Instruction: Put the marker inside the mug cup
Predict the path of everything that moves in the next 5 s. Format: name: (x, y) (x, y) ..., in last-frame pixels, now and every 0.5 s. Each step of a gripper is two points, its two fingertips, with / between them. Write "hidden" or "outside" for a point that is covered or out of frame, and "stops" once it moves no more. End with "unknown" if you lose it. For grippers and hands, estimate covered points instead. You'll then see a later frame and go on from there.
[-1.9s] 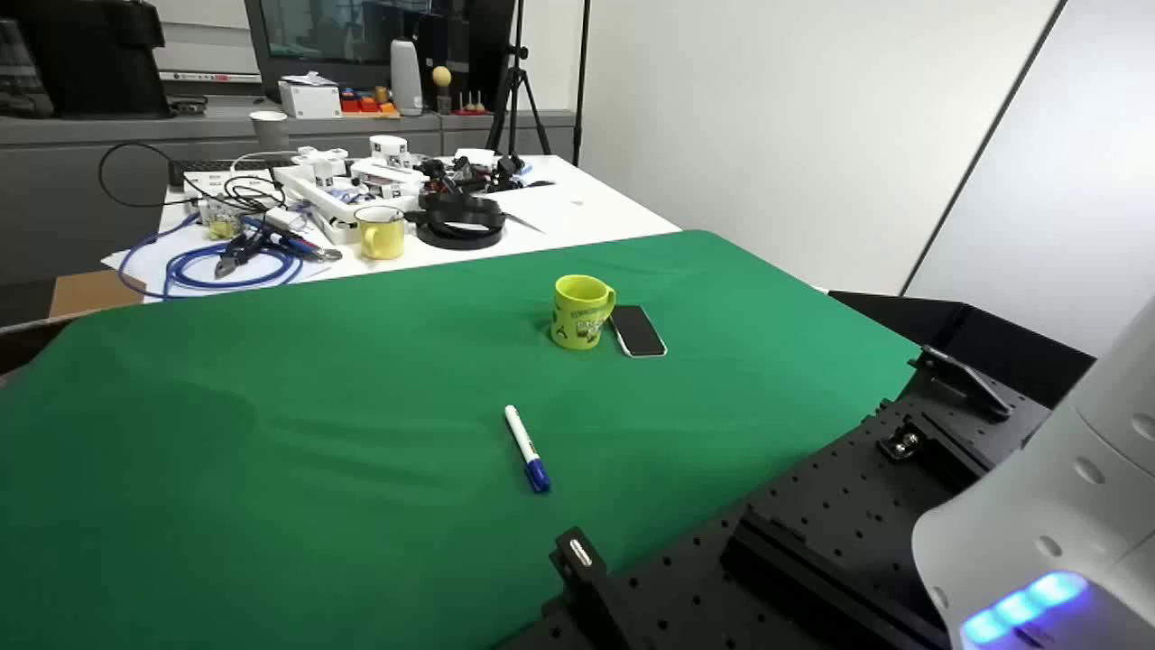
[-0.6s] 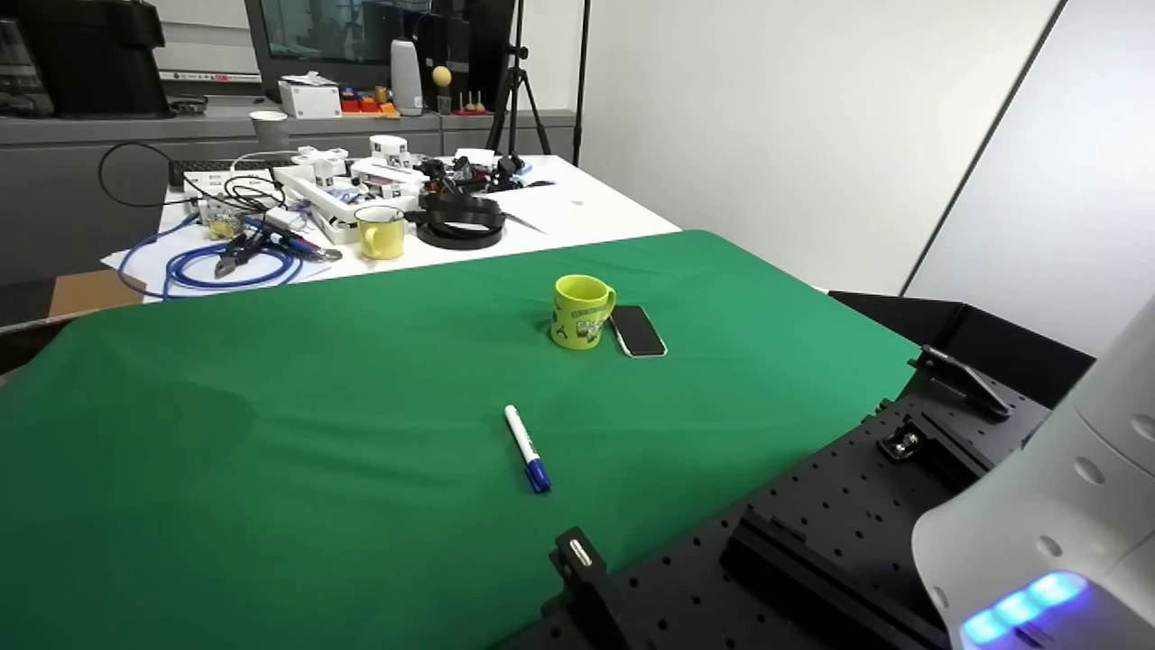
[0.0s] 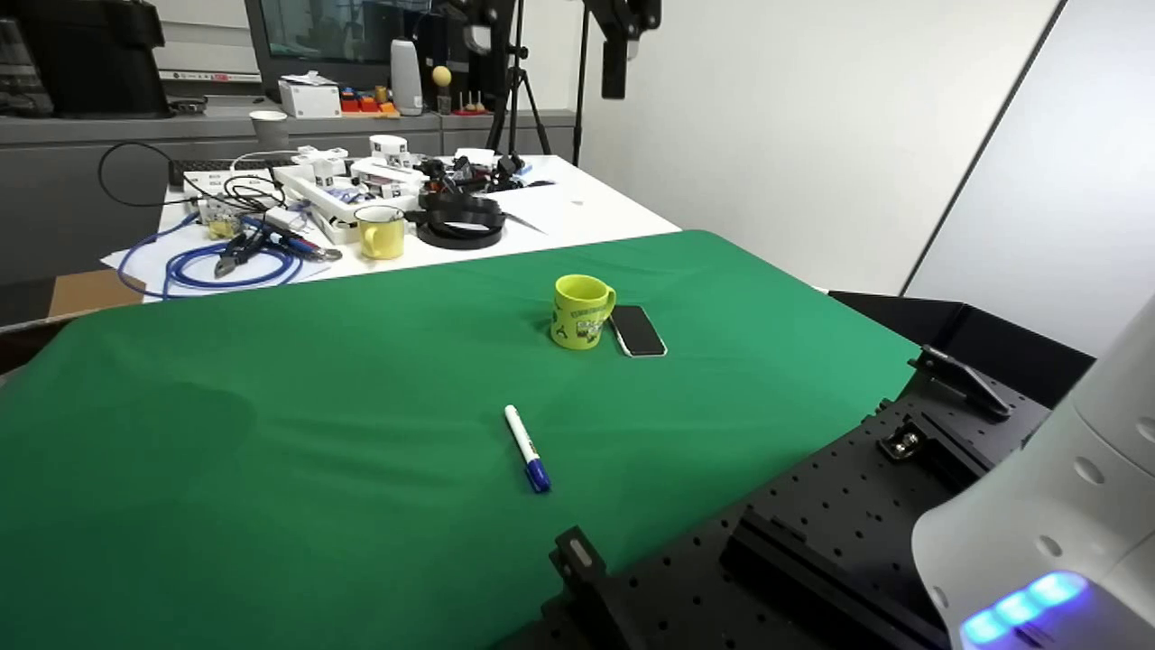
gripper: (606, 98)/(499, 96) (610, 120)/(506, 122) (570, 185)/(478, 184) (601, 288)/(522, 305) (590, 317)/(518, 331) (546, 352)/(472, 364) (547, 360)/(473, 372) (542, 394)/(470, 412) (553, 409)/(484, 427) (561, 424)/(494, 442) (552, 440)/(512, 451)

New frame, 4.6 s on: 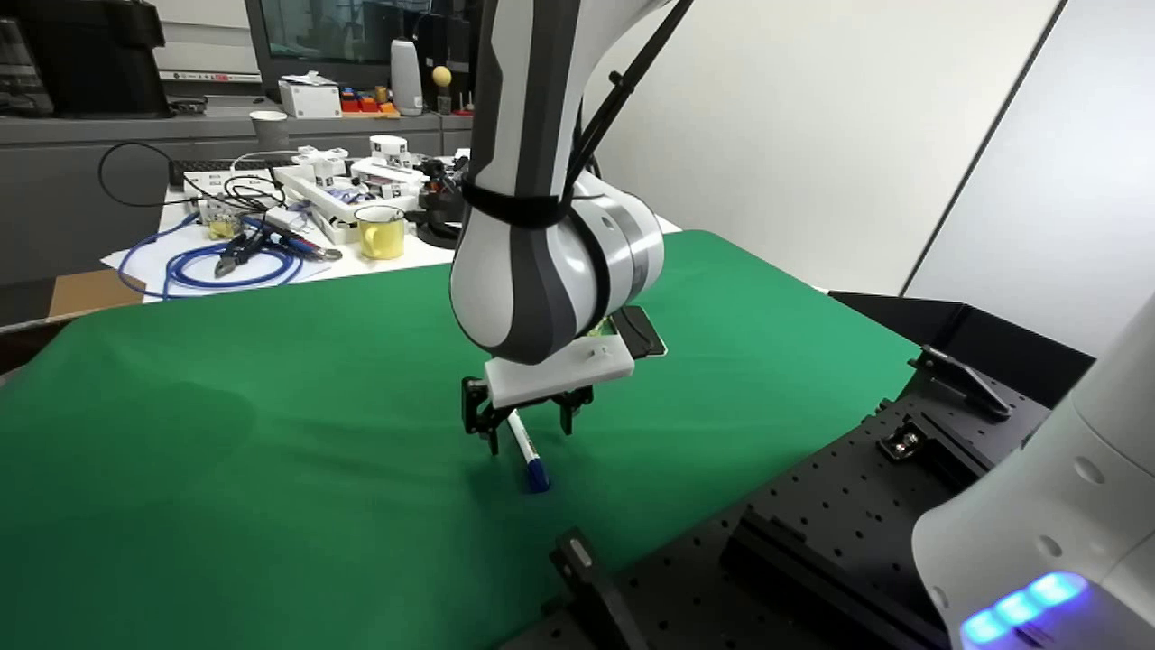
white marker with blue cap: (527, 450) (533, 442) (539, 435) (553, 394) (580, 337) (610, 295) (630, 289) (644, 293) (636, 278) (634, 250) (635, 202)
gripper: (561, 426)/(495, 444) (547, 441)/(513, 451) (539, 441)/(525, 444) (559, 392)/(545, 395) (577, 339)/(562, 340) (628, 292)/(613, 290) (640, 304)/(626, 299) (648, 301)/(637, 294) (638, 285)/(629, 277) (637, 284)/(628, 276) (631, 227)/(624, 220)

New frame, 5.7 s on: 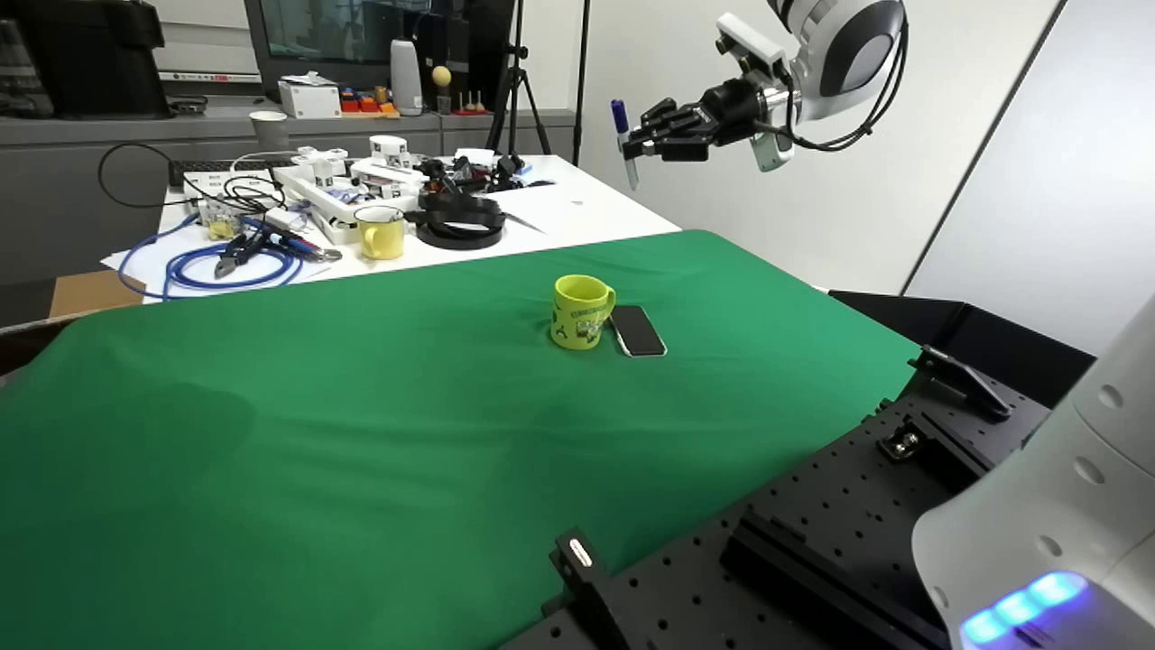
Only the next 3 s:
white marker with blue cap: (624, 144) (602, 166) (592, 197) (582, 228) (577, 257) (576, 286) (576, 303)
gripper: (624, 155)/(620, 148) (600, 173)/(597, 167) (587, 219)/(584, 214) (577, 238)/(574, 232) (572, 264)/(570, 259) (564, 255)/(558, 244) (559, 181)/(544, 153)

